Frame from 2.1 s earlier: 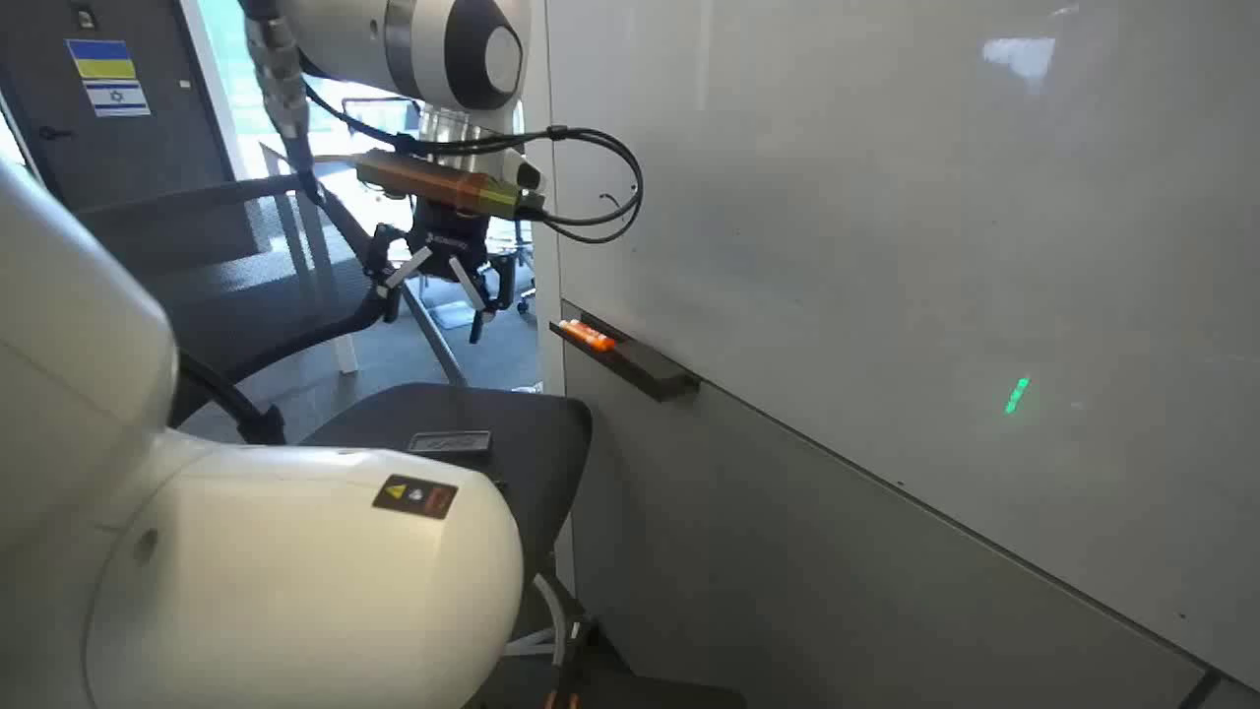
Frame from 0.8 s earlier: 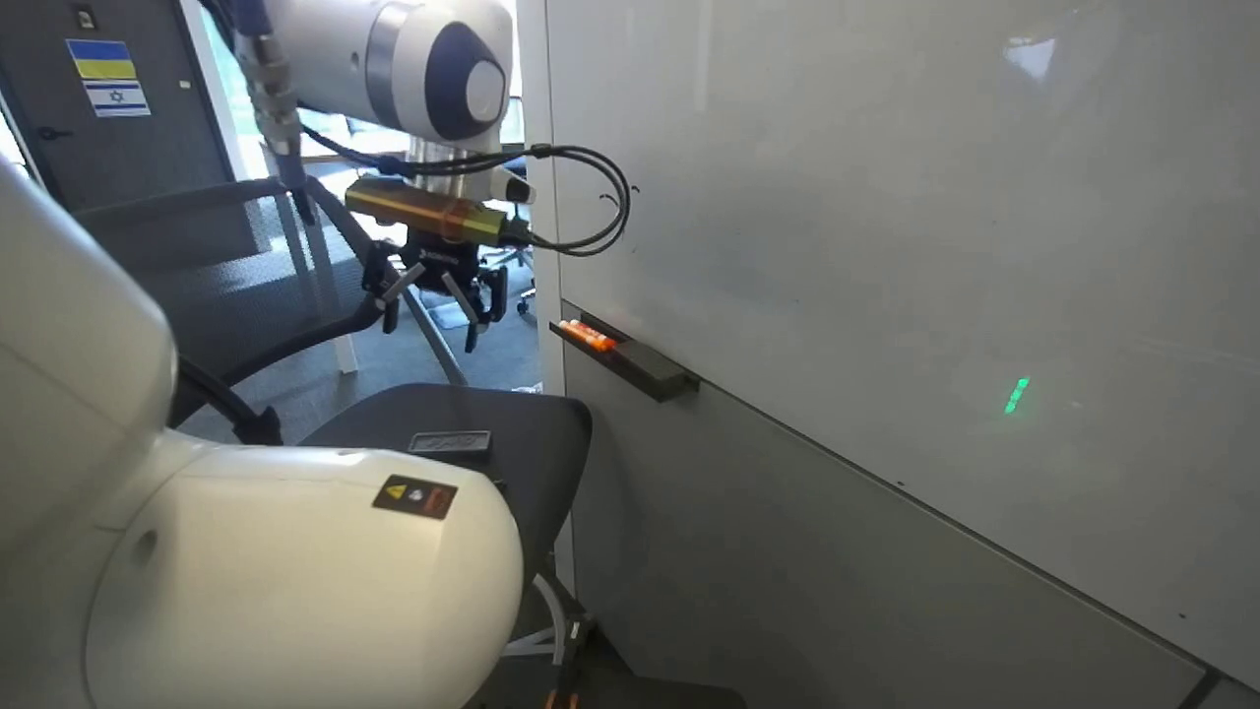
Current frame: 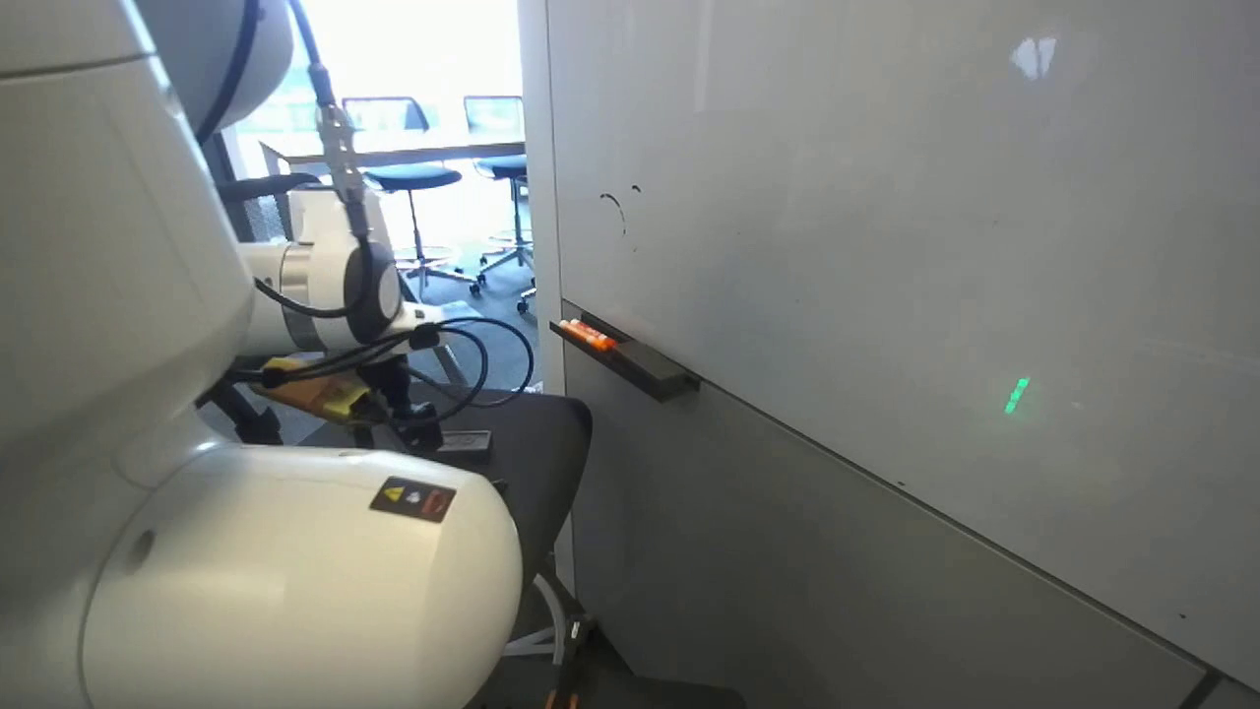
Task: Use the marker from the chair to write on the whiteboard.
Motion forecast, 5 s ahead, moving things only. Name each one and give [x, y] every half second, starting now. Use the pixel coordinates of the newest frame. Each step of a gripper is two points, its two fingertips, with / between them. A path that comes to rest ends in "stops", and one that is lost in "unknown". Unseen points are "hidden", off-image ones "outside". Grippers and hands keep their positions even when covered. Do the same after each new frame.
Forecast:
gripper: [421, 469]/[368, 451] [419, 529]/[373, 510] [408, 550]/[365, 528] [402, 549]/[375, 535] [384, 538]/[382, 538] [392, 540]/[385, 537] [406, 544]/[370, 538] [397, 543]/[348, 538] [401, 526]/[352, 520] [411, 522]/[381, 517] [414, 521]/[404, 519]

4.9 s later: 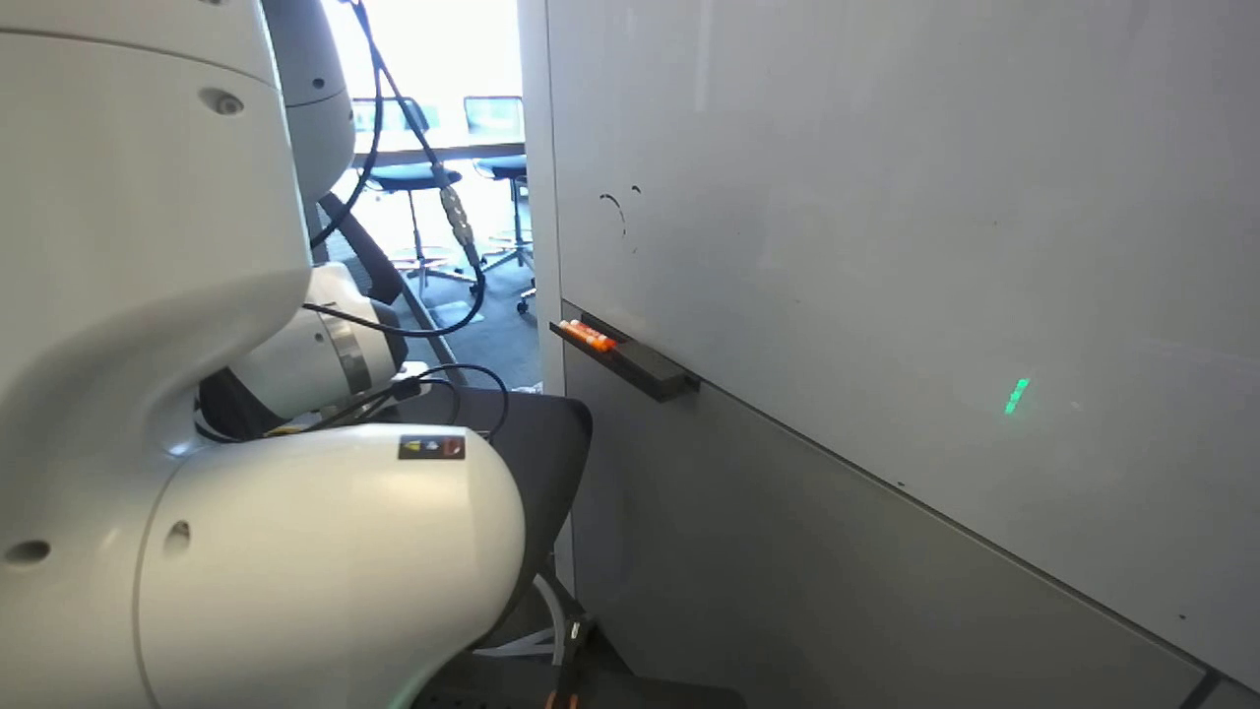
black and white marker: hidden hidden hidden [472, 376] [485, 343] [511, 289] [548, 248] [578, 227] [598, 216] [609, 213] [615, 224]
gripper: [412, 521]/[401, 519] [413, 515]/[402, 513] [422, 469]/[412, 468] [473, 401]/[462, 401] [497, 343]/[486, 342] [516, 290]/[505, 289] [560, 243]/[550, 242] [585, 229]/[576, 228] [609, 217]/[600, 215] [612, 214]/[603, 212] [622, 228]/[614, 226]

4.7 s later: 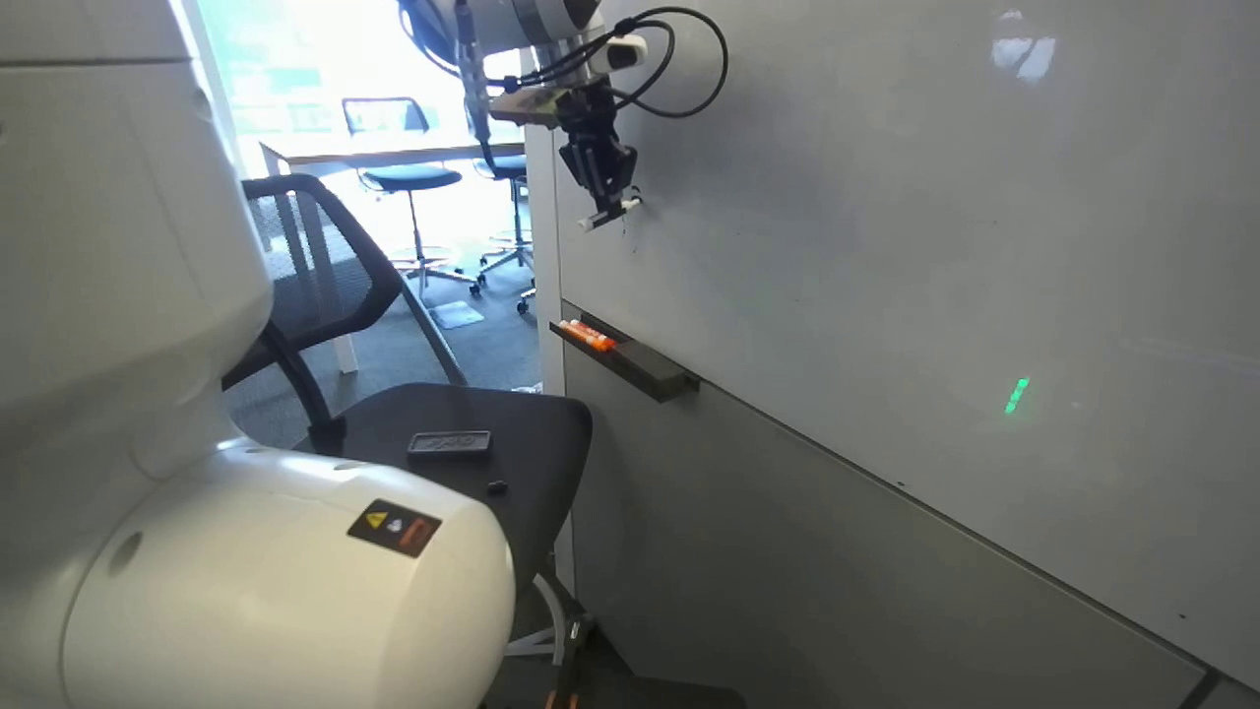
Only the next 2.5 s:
black and white marker: [612, 213] [617, 234] [599, 231] [570, 232] [514, 272] [458, 311]
gripper: [617, 216]/[608, 214] [625, 238]/[617, 236] [606, 224]/[597, 224] [577, 224]/[568, 223] [510, 242]/[499, 239] [468, 307]/[456, 305]

